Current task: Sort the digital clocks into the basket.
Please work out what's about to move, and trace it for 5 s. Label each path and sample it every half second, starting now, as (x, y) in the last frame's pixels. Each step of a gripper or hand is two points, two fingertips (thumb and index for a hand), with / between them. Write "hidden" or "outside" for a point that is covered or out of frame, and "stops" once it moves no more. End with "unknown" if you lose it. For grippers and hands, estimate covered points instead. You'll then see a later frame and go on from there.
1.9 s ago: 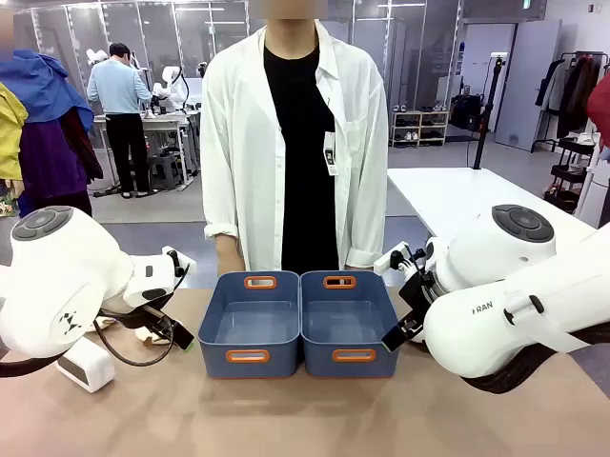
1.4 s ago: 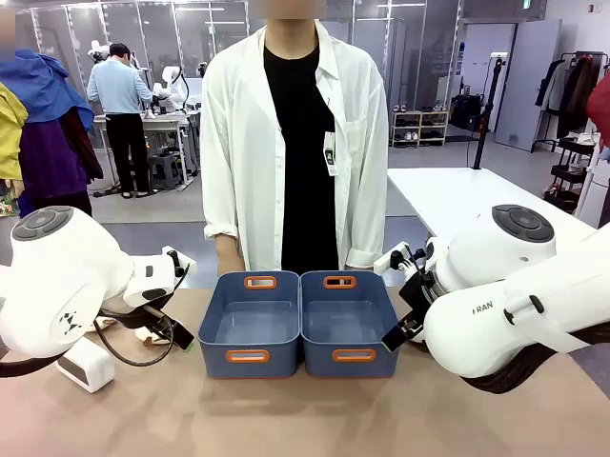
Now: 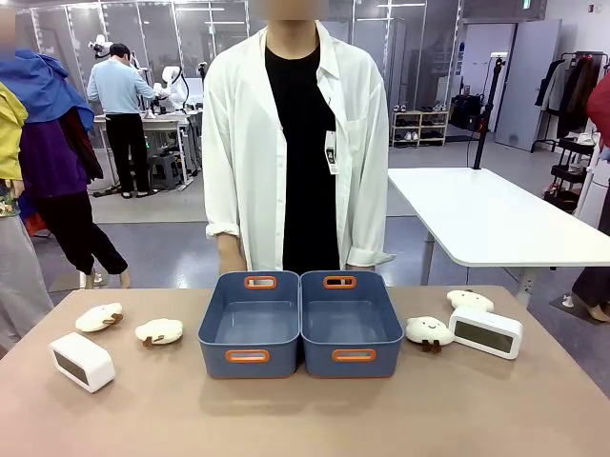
white cloud plush toy: (470, 302) (470, 302) (466, 300) (463, 298) (445, 295) (366, 283) (347, 311) (346, 327) stops
hand on the left: (245, 282)/(237, 294) (251, 284)/(244, 296) (251, 283)/(244, 295) (251, 282)/(245, 294) (251, 280)/(244, 293) (248, 278)/(240, 291) (251, 276)/(246, 288) (266, 278)/(260, 289) (273, 279)/(265, 290) (262, 279)/(255, 290) (246, 278)/(239, 290)
hand on the right: (348, 288)/(354, 300) (352, 277)/(357, 289) (385, 282)/(396, 295) (418, 287)/(434, 300) (430, 288)/(448, 302) (354, 270)/(361, 291) (325, 284)/(335, 306) (337, 279)/(346, 292) (373, 275)/(378, 282) (374, 283)/(379, 291) (351, 288)/(357, 300)
robot's left gripper: outside outside outside outside outside outside outside outside (39, 288)/outside (73, 326)/(25, 357) (86, 330)/(38, 358)

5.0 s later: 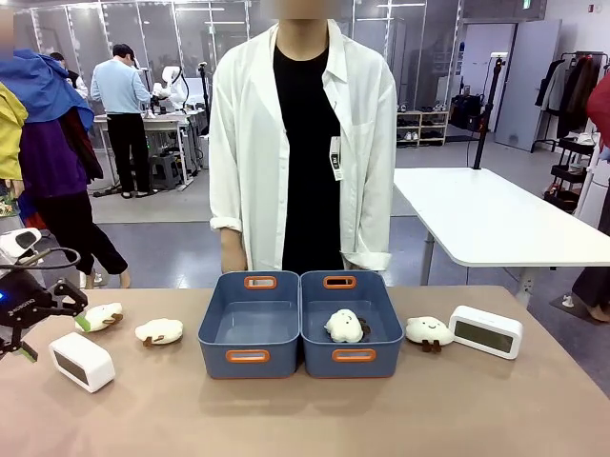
white digital clock: (82, 362) (82, 362) (82, 362) (82, 362) (82, 362) (82, 362) (82, 362) (82, 362) (83, 363) (81, 367) (70, 351)
white cloud plush toy: (159, 331) (159, 331) (159, 331) (159, 331) (169, 309) (178, 286) (197, 272) (254, 289) (311, 306) (333, 305) (331, 306)
hand on the left: (246, 278)/(239, 290) (238, 283)/(231, 293) (229, 270)/(217, 280) (200, 286)/(189, 295) (201, 280)/(189, 293) (201, 275)/(189, 291) (214, 272)/(202, 292) (274, 283)/(269, 306) (334, 293)/(336, 320) (359, 281)/(345, 299) (297, 255)/(287, 262)
hand on the right: (351, 288)/(357, 300) (339, 287)/(346, 299) (341, 288)/(348, 300) (344, 285)/(350, 297) (345, 284)/(351, 296) (346, 283)/(352, 296) (348, 282)/(354, 294) (354, 277)/(360, 289) (361, 271)/(366, 283) (367, 275)/(373, 286) (373, 283)/(380, 294)
robot's left gripper: (86, 330)/(38, 358) (96, 334)/(47, 359) (99, 341)/(51, 365) (104, 345)/(57, 368) (103, 348)/(56, 370) (102, 348)/(56, 370) (102, 348)/(56, 370) (102, 348)/(56, 370) (99, 352)/(61, 370) (91, 366)/(65, 378) (88, 358)/(61, 371)

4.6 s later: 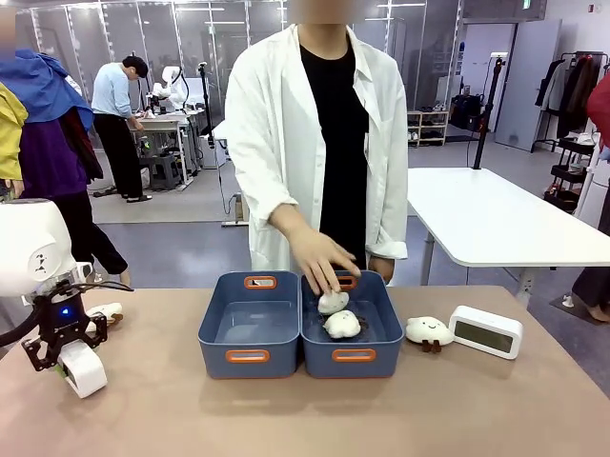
white digital clock: (81, 368) (67, 347) (102, 311) (161, 288) (224, 292) (238, 309) (243, 319) stops
hand on the left: (359, 275)/(339, 290) (281, 249)/(274, 255) (269, 266)/(261, 275) (260, 276)/(253, 288) (258, 277)/(250, 289) (249, 279)/(241, 290) (235, 280)/(227, 291) (234, 280)/(226, 291) (236, 281)/(228, 292) stops
hand on the right: (369, 277)/(375, 288) (375, 285)/(381, 295) (375, 285)/(381, 295) (373, 285)/(380, 296) (366, 286)/(372, 297) (351, 286)/(357, 298) (335, 283)/(342, 295) (335, 283)/(341, 295) (339, 284)/(345, 296) (343, 285)/(349, 297) (344, 285)/(350, 297)
robot's left gripper: (83, 371)/(75, 375) (85, 348)/(57, 360) (103, 280)/(75, 283) (201, 282)/(175, 283) (246, 281)/(222, 282) (260, 307)/(238, 308) (265, 304)/(231, 305) (271, 296)/(232, 298) (271, 301)/(233, 303) (269, 269)/(231, 278) (143, 223)/(118, 260)

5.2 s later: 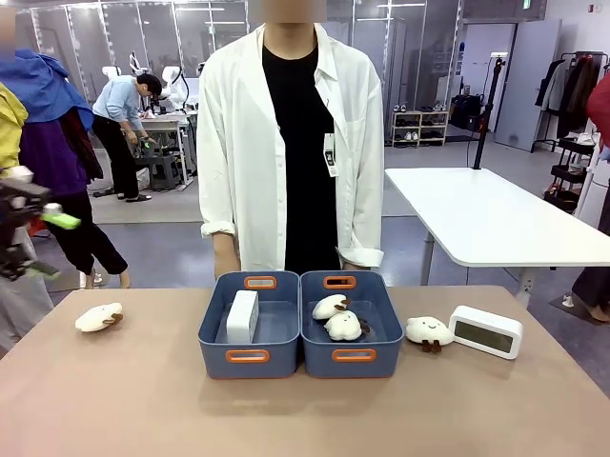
white cloud plush toy: (429, 333) (429, 333) (429, 333) (429, 333) (429, 335) (409, 314) (384, 212) (341, 308) (333, 323) (322, 319) (317, 330)
hand on the left: (239, 282)/(232, 293) (239, 282)/(232, 293) (240, 281)/(233, 293) (239, 280)/(233, 291) (238, 276)/(232, 288) (242, 279)/(235, 290) (242, 282)/(234, 293) (230, 274)/(222, 285) (232, 271)/(226, 283) (255, 280)/(249, 290) (284, 276)/(274, 288)
hand on the right: (344, 285)/(350, 297) (344, 285)/(350, 297) (365, 281)/(374, 294) (409, 289)/(428, 303) (403, 324)/(418, 345) (394, 303)/(407, 330) (370, 210)/(386, 227) (325, 290)/(332, 318) (312, 310)/(321, 329) (338, 244)/(335, 251) (394, 264)/(397, 272)
robot's left gripper: (79, 228)/(64, 272) outside outside outside stops
robot's right gripper: outside outside outside outside outside outside outside outside/(596, 251) (577, 278)/(560, 286) (546, 282)/(539, 304) (537, 283)/(529, 305)

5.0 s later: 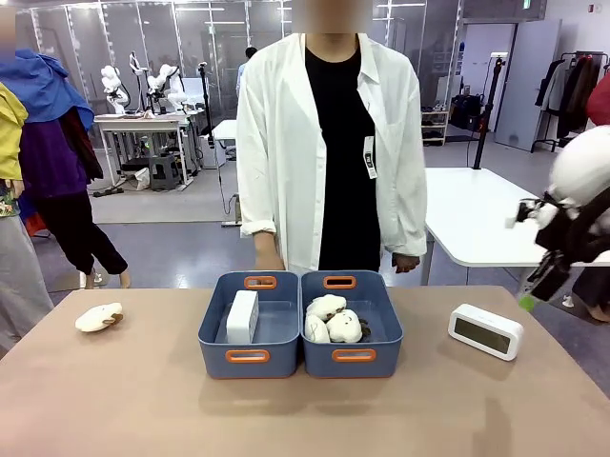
white digital clock: (486, 332) (486, 332) (486, 332) (486, 332) (487, 330) (492, 316) (508, 298) (511, 296) (495, 286) (491, 275) hidden
white cloud plush toy: (99, 317) (99, 317) (99, 317) (99, 317) (99, 317) (99, 317) (99, 317) (99, 317) (120, 309) (163, 282) (321, 247)
hand on the left: (284, 276)/(274, 288) (282, 276)/(273, 288) (281, 276)/(271, 288) (282, 277)/(271, 288) (265, 279)/(256, 290) (245, 281)/(237, 293) (237, 271)/(227, 286) (121, 291)/(79, 299) (143, 308)/(122, 322) (182, 269)/(163, 288) (342, 234)/(324, 259)
hand on the right: (394, 264)/(397, 272) (393, 271)/(397, 279) (393, 278)/(397, 286) (385, 287)/(391, 296) (370, 289)/(376, 300) (350, 289)/(356, 301) (341, 287)/(347, 299) (340, 286)/(347, 298) (342, 283)/(349, 295) (345, 282)/(351, 294) (356, 280)/(361, 291)
robot's right gripper: (537, 283)/(529, 305) (512, 302)/(498, 324) (502, 319)/(486, 340) (492, 331)/(482, 345) (493, 338)/(492, 339) (501, 322)/(493, 333) (511, 297)/(511, 309) (511, 300)/(510, 313) (447, 270)/(450, 285) (458, 260)/(461, 275) outside

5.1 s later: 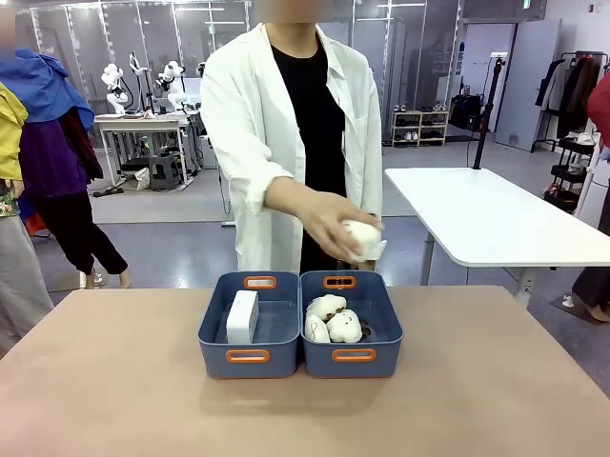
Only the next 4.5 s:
white digital clock: hidden hidden hidden hidden hidden (335, 248) (279, 272) (263, 295) (266, 306) (265, 322)
white cloud plush toy: (358, 239) (356, 311) (353, 312) (352, 310) (351, 307) stops
hand on the left: (380, 227)/(362, 253) (375, 308)/(363, 322) (373, 315)/(357, 328) (337, 302)/(324, 315) (302, 290)/(291, 301) (267, 277)/(258, 288) (270, 279)/(261, 290) (248, 282)/(240, 293) (243, 282)/(235, 293) (240, 283)/(232, 294)
hand on the right: (358, 279)/(363, 290) (358, 272)/(363, 284) (364, 272)/(369, 284) (368, 275)/(374, 285) (372, 278)/(380, 286) (376, 281)/(385, 287) (367, 284)/(375, 294) (355, 288)/(360, 300) (347, 288)/(353, 301) (346, 288)/(351, 301)
robot's right gripper: outside outside outside outside (454, 247)/(454, 266) (336, 248)/(334, 266) (279, 267)/(279, 284) (264, 290)/(272, 306) (270, 292)/(284, 314) (271, 289)/(289, 315)

